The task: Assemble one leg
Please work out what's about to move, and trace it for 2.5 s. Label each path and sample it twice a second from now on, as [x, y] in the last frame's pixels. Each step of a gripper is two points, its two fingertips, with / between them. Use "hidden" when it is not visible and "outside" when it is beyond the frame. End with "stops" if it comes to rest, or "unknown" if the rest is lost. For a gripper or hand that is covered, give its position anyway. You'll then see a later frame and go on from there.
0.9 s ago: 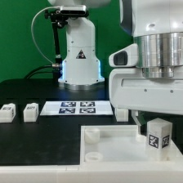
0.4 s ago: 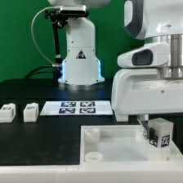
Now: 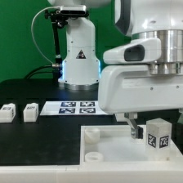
white square leg with tags: [158, 140] [154, 140] [157, 141] [159, 141] stops
white square tabletop: [128, 145] [123, 145] [128, 145] stops
gripper: [142, 138]/[177, 134] [147, 135]/[169, 133] [148, 135]/[165, 136] [146, 131]/[156, 137] [150, 128]/[150, 135] [149, 126]/[150, 140]

